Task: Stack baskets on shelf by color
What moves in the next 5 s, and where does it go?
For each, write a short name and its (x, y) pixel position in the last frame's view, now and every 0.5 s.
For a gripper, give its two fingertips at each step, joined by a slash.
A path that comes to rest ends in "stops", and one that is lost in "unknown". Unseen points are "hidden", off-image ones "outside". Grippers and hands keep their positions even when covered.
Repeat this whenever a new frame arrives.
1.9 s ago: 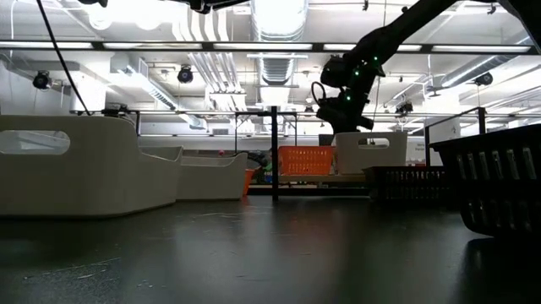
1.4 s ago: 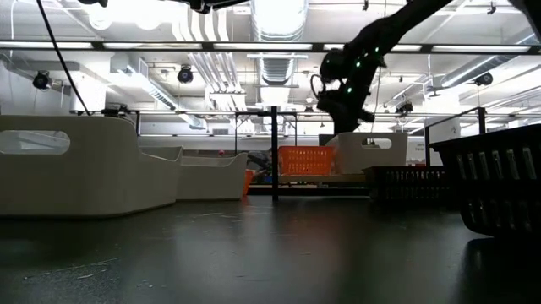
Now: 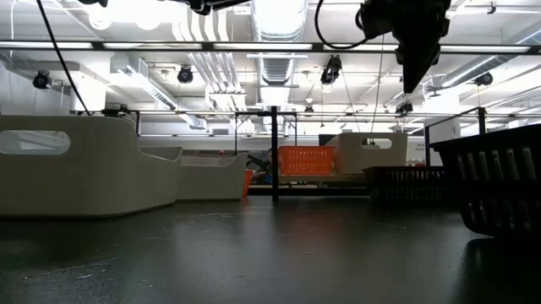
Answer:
black slotted basket: (411, 184) (411, 184) (411, 184) (410, 184) (407, 183) (403, 182) (411, 142) (418, 101) (433, 73) (451, 98) (456, 121)
right gripper: (407, 93)/(411, 93) (389, 119)/(398, 117) (371, 145)/(384, 142) (359, 168)/(375, 163) (370, 175)/(380, 173) (380, 182)/(385, 182) (406, 138)/(410, 138) (432, 93)/(436, 93) (461, 62)/(465, 62) (479, 88)/(483, 88) (481, 112)/(485, 112)

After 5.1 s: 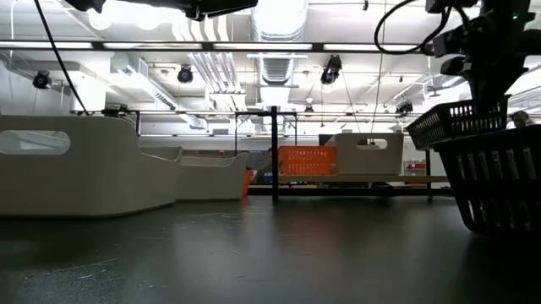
black slotted basket: (456, 126) (450, 136) (443, 149) (442, 157) (440, 159) stops
left gripper: (257, 5)/(256, 2) (257, 5)/(256, 2) (257, 5)/(256, 2) (257, 5)/(256, 2) (257, 5)/(256, 2) (257, 5)/(256, 2) (257, 4)/(256, 1) (256, 3)/(255, 0) (258, 7)/(257, 3) (233, 29)/(235, 26) (166, 69)/(173, 70)
right gripper: (481, 117)/(485, 117) (470, 129)/(474, 129) (458, 144)/(462, 144) (456, 153)/(460, 153) (451, 156)/(455, 156) (445, 158)/(452, 158) (441, 141)/(447, 140) (421, 109)/(425, 109) (390, 76)/(393, 79) (385, 59)/(388, 63) (403, 57)/(406, 63)

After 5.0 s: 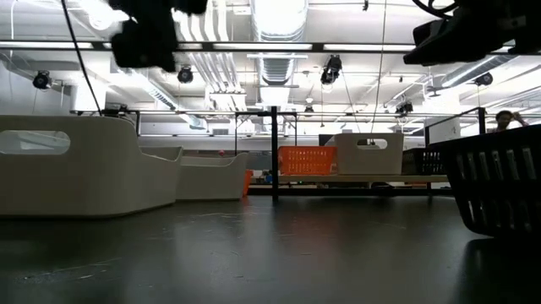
beige plastic bin with handle slots: (83, 167) (83, 167) (83, 167) (83, 167) (121, 124) (168, 70) (318, 21) (344, 57) (348, 78) (350, 93) (353, 109)
left gripper: (166, 69)/(173, 70) (66, 89)/(76, 89) (27, 102)/(63, 120) (5, 147)/(59, 155) outside outside outside (348, 48)/(352, 45) (351, 61)/(354, 57) (354, 76)/(358, 73) (358, 92)/(361, 89)
right gripper: (403, 57)/(406, 63) (407, 66)/(409, 71) (407, 67)/(410, 73) (409, 68)/(411, 74) (419, 72)/(421, 77) (430, 77)/(434, 81) (434, 59)/(438, 65) stops

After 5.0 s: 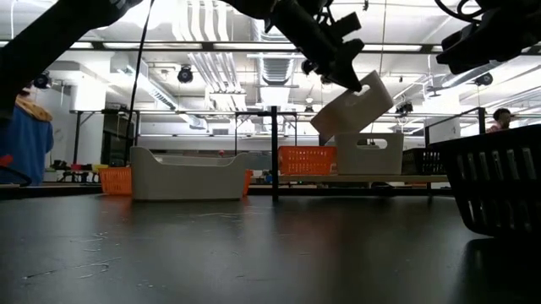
beige plastic bin with handle slots: (353, 109) (352, 109) (356, 116) (367, 141) stops
left gripper: (358, 92)/(361, 89) (357, 92)/(361, 89) (357, 91)/(362, 87) (356, 78)/(361, 75) (353, 49)/(359, 44) (330, 25)/(336, 12) (240, 19)/(245, 18) (238, 19)/(243, 18) (238, 19)/(243, 18) (264, 17)/(268, 13) (290, 15)/(292, 9)
right gripper: (436, 57)/(440, 63) (437, 59)/(440, 65) (437, 59)/(440, 65) (437, 60)/(440, 66) (434, 65)/(438, 70) (406, 63)/(408, 68) (385, 90)/(389, 95) (380, 121)/(384, 124) (369, 129)/(373, 133) (375, 103)/(379, 107) (382, 77)/(386, 81)

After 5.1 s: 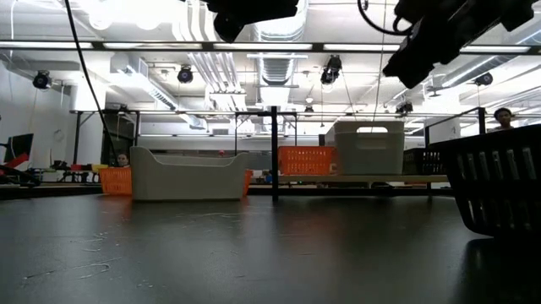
black slotted basket: hidden hidden hidden hidden hidden hidden hidden hidden (469, 89) (425, 96) (401, 105)
left gripper: (295, 14)/(297, 8) (295, 14)/(297, 8) (295, 14)/(297, 8) (294, 10)/(296, 5) (292, 2)/(293, 0) outside (283, 1)/(282, 0) (283, 1)/(283, 0) (284, 2)/(283, 0) (283, 4)/(284, 1) (283, 8)/(283, 4)
right gripper: (383, 72)/(387, 76) (439, 60)/(443, 66) (495, 49)/(498, 56) outside outside outside outside outside (512, 79)/(517, 79) (444, 86)/(448, 86) (403, 96)/(406, 96)

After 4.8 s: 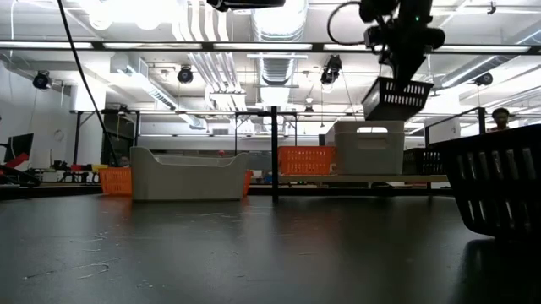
black slotted basket: (396, 101) (410, 114) (424, 129) (434, 142) (436, 151) (436, 158) stops
left gripper: (283, 5)/(284, 2) (282, 10)/(283, 5) (282, 10)/(283, 5) (282, 10)/(283, 5) (282, 10)/(283, 5) (282, 11)/(283, 6) (281, 22)/(284, 15) (264, 88)/(268, 84) (246, 142)/(251, 138) (242, 161)/(247, 157) (243, 165)/(246, 161)
right gripper: (399, 91)/(402, 91) (411, 107)/(414, 107) (424, 123)/(427, 123) (433, 138)/(437, 138) (434, 142)/(439, 142) (436, 123)/(441, 123) (423, 66)/(444, 77) (419, 37)/(443, 57) stops

